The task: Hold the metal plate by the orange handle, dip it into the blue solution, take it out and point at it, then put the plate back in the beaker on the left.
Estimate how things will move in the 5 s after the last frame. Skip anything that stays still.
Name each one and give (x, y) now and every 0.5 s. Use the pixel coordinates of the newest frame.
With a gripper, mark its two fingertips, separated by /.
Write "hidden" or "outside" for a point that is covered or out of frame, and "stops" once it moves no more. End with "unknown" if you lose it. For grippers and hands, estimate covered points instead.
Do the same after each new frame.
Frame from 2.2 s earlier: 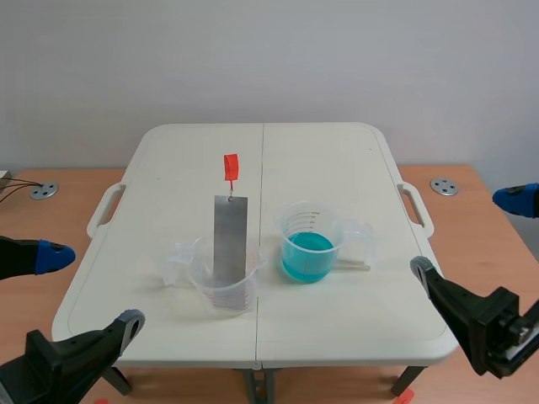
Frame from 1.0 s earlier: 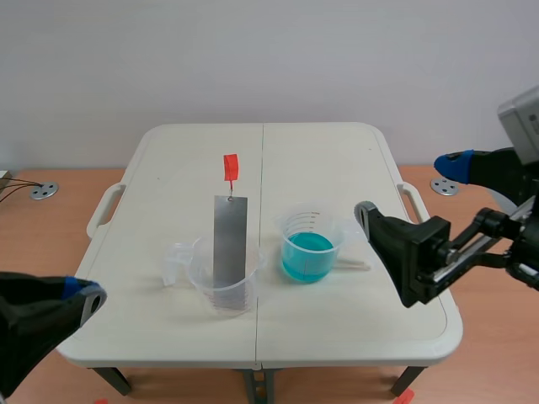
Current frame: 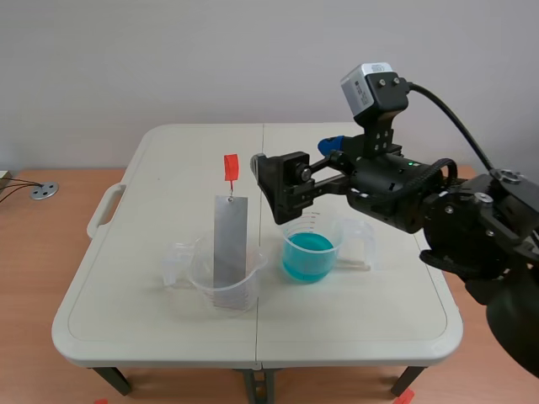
metal plate with orange handle: (230, 241) (230, 241) (230, 241) (230, 241) (223, 239) (210, 221) (197, 203) (212, 152) (270, 111) (303, 110) (308, 121)
robot's left gripper: outside outside outside outside outside outside outside outside outside outside (105, 297)/(105, 297)
robot's right gripper: (264, 161)/(324, 150) (224, 161)/(282, 154) (191, 173)/(248, 168) (205, 170)/(233, 168) (217, 169)/(219, 169) (189, 177)/(190, 177) (181, 153)/(182, 152) (179, 71)/(181, 71) (265, 14)/(267, 13) (299, 17)/(301, 16) (311, 49)/(313, 48)

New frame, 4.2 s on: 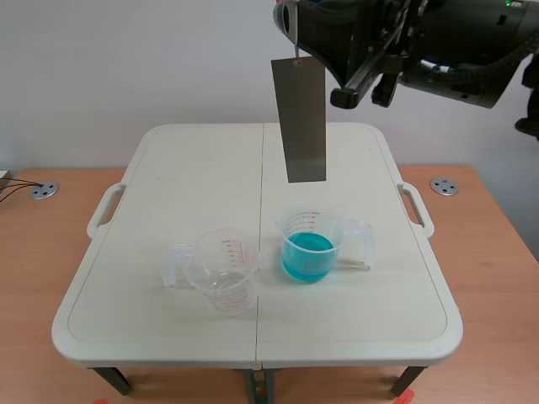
metal plate with orange handle: (301, 104) (305, 114) (310, 125) (312, 131) (312, 130) (312, 128) (312, 127) (312, 128) (320, 157) (319, 188) (316, 198)
robot's left gripper: outside (21, 339)/(21, 339) (155, 264)/(155, 264) (236, 227)/(236, 227) (283, 222)/(283, 222) (276, 199)/(276, 199) (274, 199)/(274, 199) (163, 206)/(163, 206) outside outside outside
robot's right gripper: (289, 10)/(291, 9) (304, 30)/(305, 29) (312, 50)/(314, 49) (312, 49)/(314, 48) (312, 47)/(313, 47) (312, 45)/(313, 44) (312, 45)/(313, 44) (312, 46)/(313, 45) (316, 89)/(318, 89) (315, 129)/(316, 128) (308, 159)/(309, 158)

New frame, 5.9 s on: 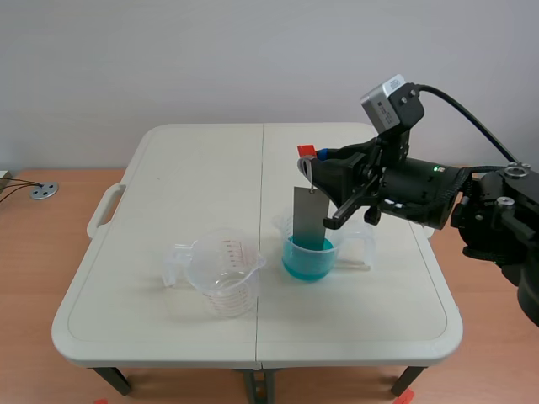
metal plate with orange handle: (310, 215) (310, 216) (310, 216) (309, 197) (308, 172) (307, 148) (308, 114) stops
robot's left gripper: outside outside outside outside outside outside outside outside (84, 246)/(84, 246) (214, 231)/(214, 231) (248, 209)/(248, 209)
robot's right gripper: (308, 162)/(309, 161) (308, 163)/(309, 162) (308, 163)/(309, 162) (308, 163)/(309, 162) (317, 124)/(319, 123) (305, 78)/(306, 77) (303, 28)/(304, 27) stops

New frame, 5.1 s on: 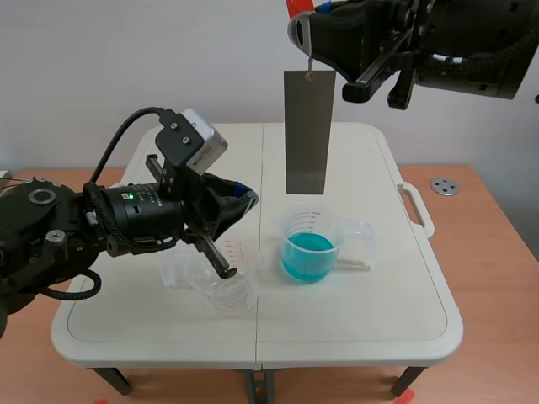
metal plate with orange handle: (307, 115) (307, 115) (307, 115) (306, 115) (276, 117) (244, 139) (212, 165) (181, 191) (190, 205) (199, 220) (208, 235)
robot's left gripper: (250, 199)/(250, 199) (254, 198)/(254, 198) (208, 184)/(208, 184) (51, 263)/(51, 263) outside outside outside outside outside outside outside
robot's right gripper: (303, 26)/(304, 26) (303, 26)/(304, 26) (303, 26)/(304, 26) (303, 27)/(304, 26) (273, 24)/(275, 23) (186, 50)/(188, 50) (151, 64)/(153, 63) (152, 104)/(154, 104) (152, 104)/(154, 104) (167, 137)/(169, 136) (188, 174)/(190, 173)

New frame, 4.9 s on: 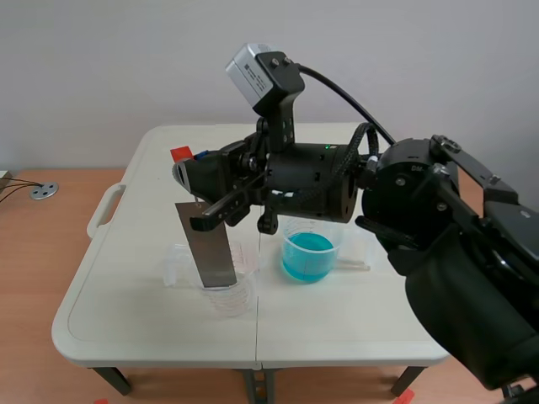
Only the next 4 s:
metal plate with orange handle: (206, 231) (213, 248) (218, 250) (225, 242) (234, 241) stops
robot's left gripper: outside outside outside outside outside outside (28, 202)/(97, 253) (68, 158)/(147, 199) (74, 160)/(152, 203)
robot's right gripper: (185, 170)/(187, 169) (201, 199)/(203, 198) (193, 201)/(207, 196) (177, 194)/(231, 181) (223, 173)/(283, 150) (308, 172)/(371, 142) (353, 226)/(423, 182) (350, 274)/(427, 218) (350, 282)/(427, 225)

